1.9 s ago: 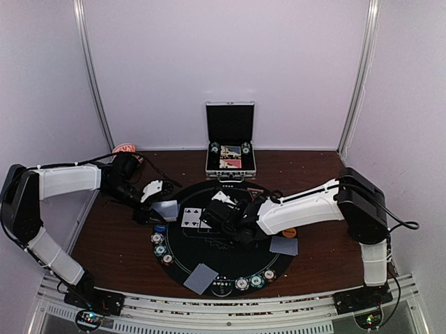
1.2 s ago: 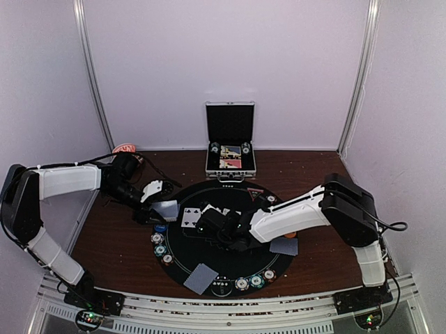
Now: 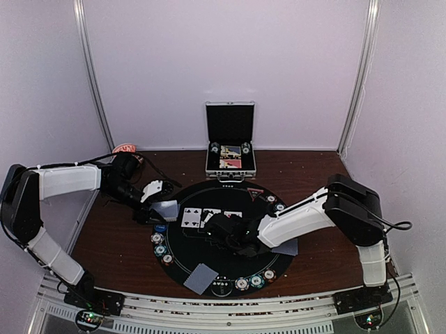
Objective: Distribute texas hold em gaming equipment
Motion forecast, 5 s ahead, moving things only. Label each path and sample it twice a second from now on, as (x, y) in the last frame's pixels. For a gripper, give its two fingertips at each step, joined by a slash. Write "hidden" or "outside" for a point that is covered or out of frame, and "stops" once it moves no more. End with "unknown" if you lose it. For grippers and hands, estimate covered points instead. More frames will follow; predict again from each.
right gripper: (229, 230)/(234, 225) (227, 229)/(233, 224) (226, 229)/(231, 224) (226, 230)/(232, 223) (225, 230)/(231, 223) (222, 229)/(229, 219) (215, 218)/(225, 220) (236, 195)/(252, 200) (240, 196)/(254, 200) stops

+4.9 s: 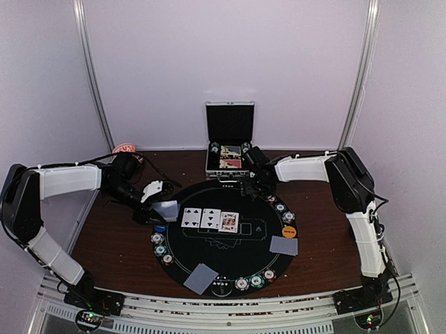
blue-backed card deck: (164, 210) (164, 210) (164, 210) (164, 210) (164, 210) (160, 206) (151, 197) (149, 196) (147, 197) stops
left gripper: (167, 223)/(163, 214) (167, 223)/(163, 214) (167, 223)/(163, 214) (167, 223)/(163, 214) (167, 223)/(163, 214) (162, 219)/(159, 211) (154, 209)/(150, 201) (152, 207)/(149, 200) stops
right gripper: (243, 196)/(254, 200) (244, 197)/(254, 199) (246, 198)/(254, 198) (245, 199)/(253, 200) (227, 209)/(234, 211) (206, 223)/(213, 226) (188, 228)/(196, 231) (179, 232)/(186, 235) (176, 233)/(184, 236) stops

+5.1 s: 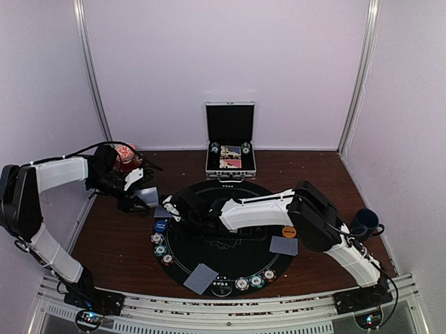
blue-backed card deck: (145, 198) (145, 198) (145, 199) (145, 200) (145, 200) (147, 197) (151, 198) (157, 203) (165, 213) stops
left gripper: (149, 209)/(146, 201) (149, 209)/(146, 202) (149, 210)/(146, 202) (149, 211)/(146, 203) (149, 211)/(146, 203) (151, 208)/(147, 200) (155, 209)/(151, 201) (161, 215)/(157, 206) (168, 225)/(164, 217) stops
right gripper: (174, 234)/(182, 237) (174, 234)/(182, 237) (174, 234)/(182, 237) (173, 235)/(183, 239) (172, 235)/(183, 241) (169, 235)/(180, 240) (180, 221)/(194, 231) (184, 209)/(200, 221) (170, 204)/(184, 216) (167, 207)/(181, 218) (170, 209)/(183, 220)

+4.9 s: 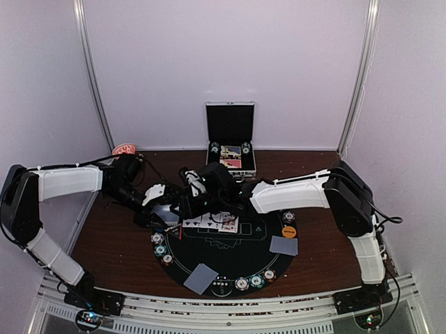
blue-backed playing card: hidden hidden hidden (169, 216) (169, 216) (177, 217) (172, 216) (172, 216) (178, 218) (216, 213) (254, 208)
right gripper: (170, 209)/(183, 219) (171, 210)/(184, 221) (162, 210)/(176, 221) (172, 209)/(183, 217) (178, 209)/(185, 215) (181, 210)/(188, 216) (178, 210)/(184, 215) (178, 211)/(183, 216) (187, 212)/(191, 216) (226, 210)/(229, 215) (261, 212)/(263, 216)

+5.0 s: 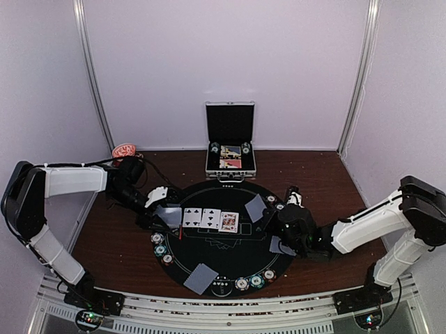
blue-backed playing card: (256, 208) (256, 214) (248, 219) (247, 220) (247, 219) (247, 221) (246, 223) hidden hidden (243, 224) (243, 224)
right gripper: (263, 212)/(266, 216) (259, 222)/(261, 225) (250, 228)/(253, 231) (247, 230)/(250, 232) (246, 230)/(249, 232) (244, 228)/(248, 231) (244, 223)/(247, 230) (239, 220)/(244, 231) (223, 215)/(229, 228) (200, 209)/(210, 223) (186, 209)/(196, 222)

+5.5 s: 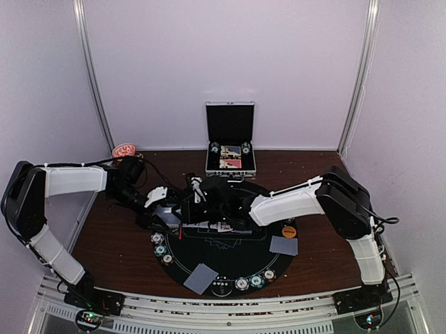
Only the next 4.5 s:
right gripper: (171, 209)/(183, 222) (175, 209)/(186, 220) (174, 210)/(185, 220) (169, 210)/(182, 220) (167, 216)/(180, 224) (165, 215)/(176, 222) (166, 217)/(172, 221) (170, 219)/(174, 223) stops

